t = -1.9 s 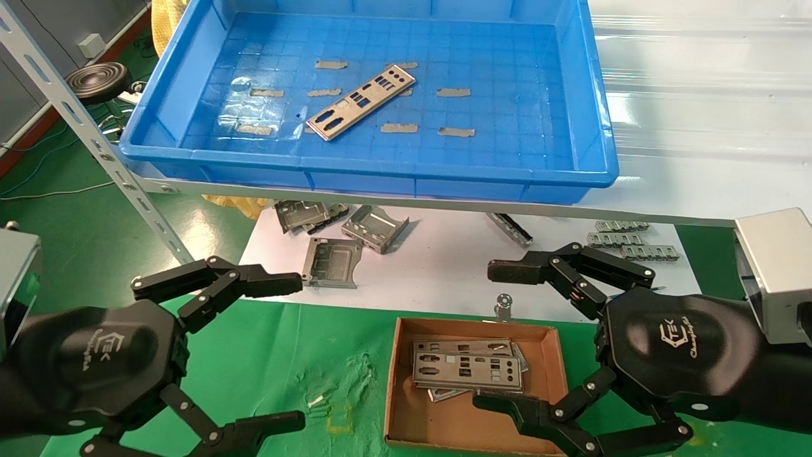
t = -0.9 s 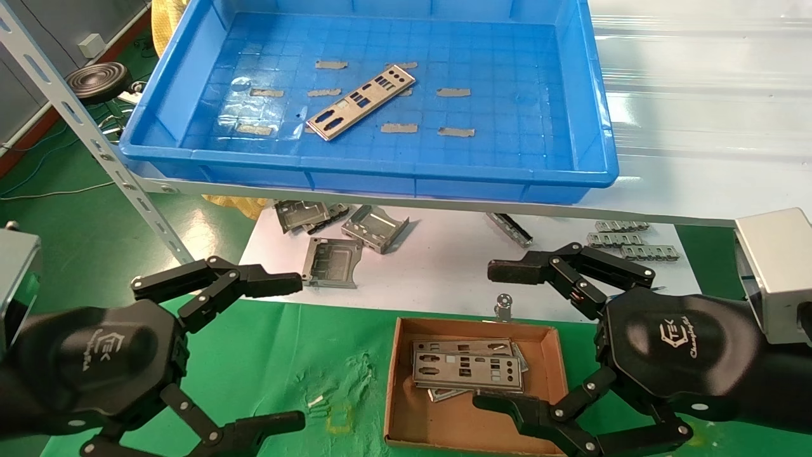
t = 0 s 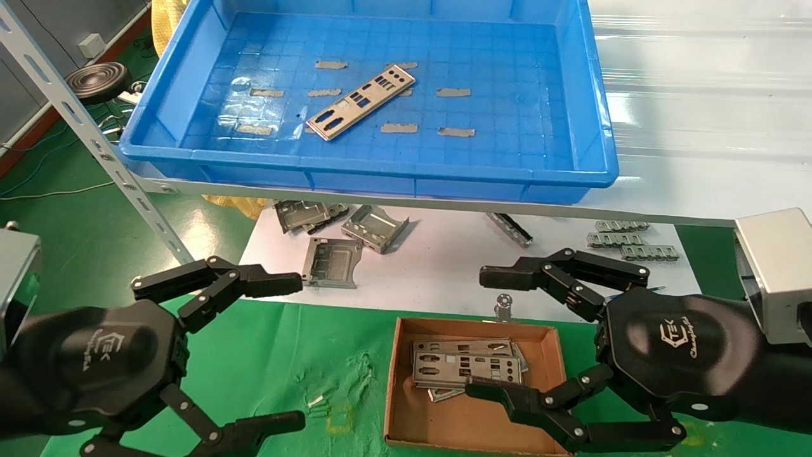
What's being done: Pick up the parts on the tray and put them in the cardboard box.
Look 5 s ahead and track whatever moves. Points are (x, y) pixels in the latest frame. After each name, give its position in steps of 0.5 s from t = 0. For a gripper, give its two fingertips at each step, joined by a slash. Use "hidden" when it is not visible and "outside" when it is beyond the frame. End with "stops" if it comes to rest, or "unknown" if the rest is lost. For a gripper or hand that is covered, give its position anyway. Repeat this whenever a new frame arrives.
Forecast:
perforated metal I/O plate: (360, 102) (360, 102) (360, 102) (360, 102) (360, 102) (360, 102) (360, 102) (360, 102) (360, 101) (357, 101) (360, 84)
robot's left gripper: (294, 408)/(293, 297) (294, 408)/(293, 297) (303, 371)/(297, 272) (361, 145)/(334, 87) (386, 88)/(353, 49) (381, 108)/(348, 72) (381, 119)/(349, 83) (379, 123)/(347, 87) (378, 119)/(351, 88) (378, 113)/(362, 95) (382, 91)/(370, 77)
robot's right gripper: (476, 393)/(482, 278) (464, 365)/(469, 296) (459, 340)/(461, 317) (459, 331)/(460, 325) (459, 331)/(460, 325) (459, 331)/(460, 325) (459, 342)/(462, 314) (466, 371)/(471, 292) (478, 395)/(483, 276) (482, 402)/(487, 273) (482, 402)/(487, 273)

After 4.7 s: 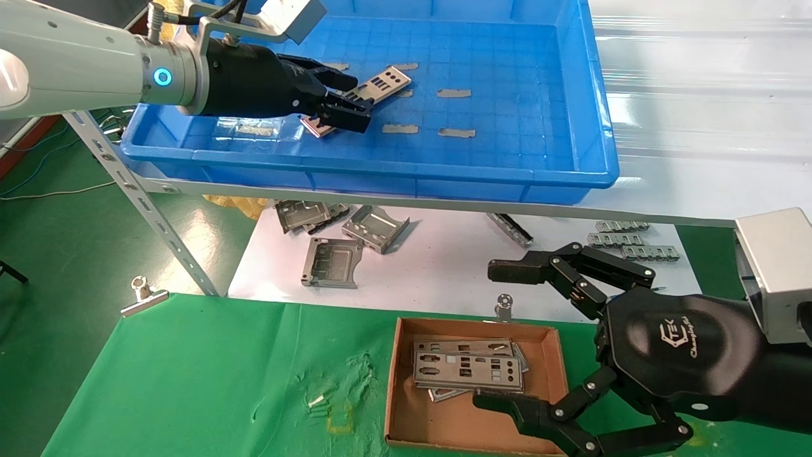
perforated metal I/O plate: (355, 102) (363, 72) (393, 73) (428, 176) (430, 299) (457, 354) (468, 370) (465, 368) (467, 371) stops
robot's left gripper: (379, 111)/(366, 97) (384, 68)/(372, 54) (414, 75)/(406, 55) (428, 177)/(428, 150) (438, 306)/(439, 282) (470, 363)/(468, 342) (476, 380)/(475, 360) (476, 378)/(475, 357) (482, 382)/(478, 343) (497, 408)/(485, 342) (492, 410)/(479, 336)

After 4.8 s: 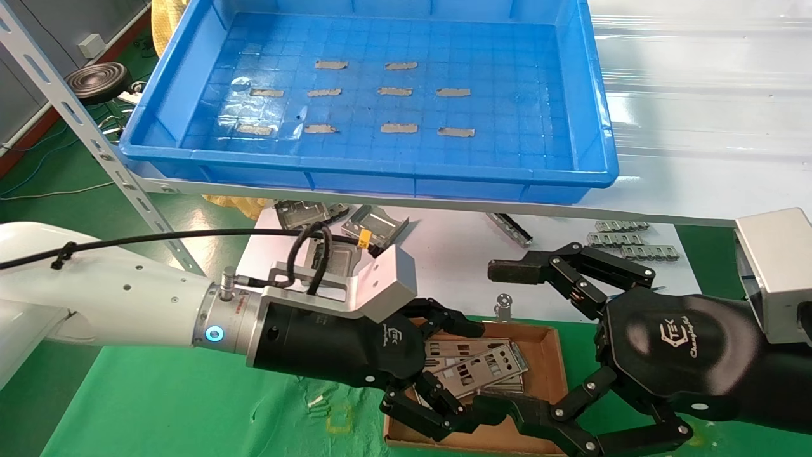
robot's left gripper: (498, 413)/(484, 340) (475, 401)/(462, 326) (430, 388)/(419, 308) (374, 385)/(367, 296) (314, 399)/(312, 295) (287, 413)/(287, 299) (292, 410)/(292, 298) stops

